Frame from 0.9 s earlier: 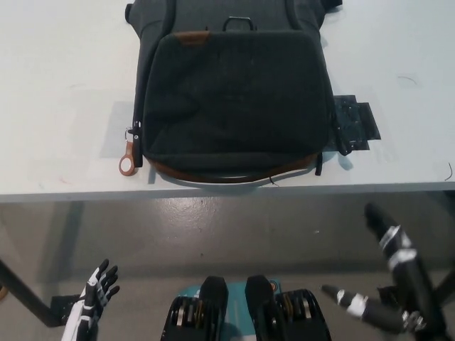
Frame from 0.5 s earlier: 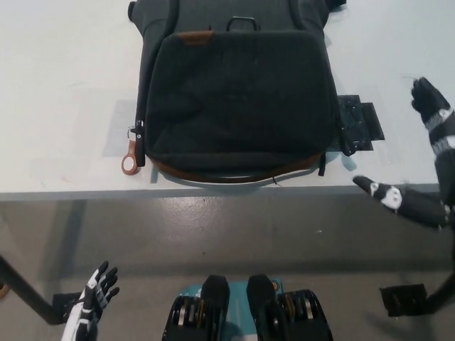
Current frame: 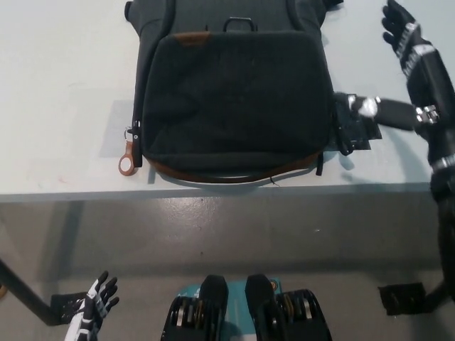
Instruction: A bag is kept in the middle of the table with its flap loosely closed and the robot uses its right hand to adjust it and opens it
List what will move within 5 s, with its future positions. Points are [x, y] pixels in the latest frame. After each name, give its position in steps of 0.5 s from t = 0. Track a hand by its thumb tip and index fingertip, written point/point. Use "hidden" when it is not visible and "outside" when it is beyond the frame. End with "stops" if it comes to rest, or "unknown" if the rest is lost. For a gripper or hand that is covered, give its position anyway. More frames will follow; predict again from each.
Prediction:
dark grey backpack with flap: [233, 85] [233, 85] [233, 85] [233, 85] [233, 85] [229, 86] [229, 85] [231, 86] [233, 95] [229, 129] [226, 147]
left robot hand: [90, 296]/[107, 271] [90, 298]/[107, 274] [93, 299]/[111, 275] [98, 302]/[115, 277] [99, 303]/[116, 279] [98, 304]/[115, 280] [99, 305]/[116, 280] [99, 305]/[116, 281] [99, 301]/[117, 277] [100, 290]/[119, 267] [100, 279]/[119, 256]
right robot hand: [335, 99]/[390, 0] [310, 67]/[349, 0] [302, 77]/[334, 4] [287, 78]/[315, 2] [264, 87]/[285, 12] [255, 85]/[283, 29] [260, 77]/[289, 29] [275, 108]/[292, 67] [277, 179]/[278, 138] [274, 264]/[273, 210] [308, 319]/[315, 259]

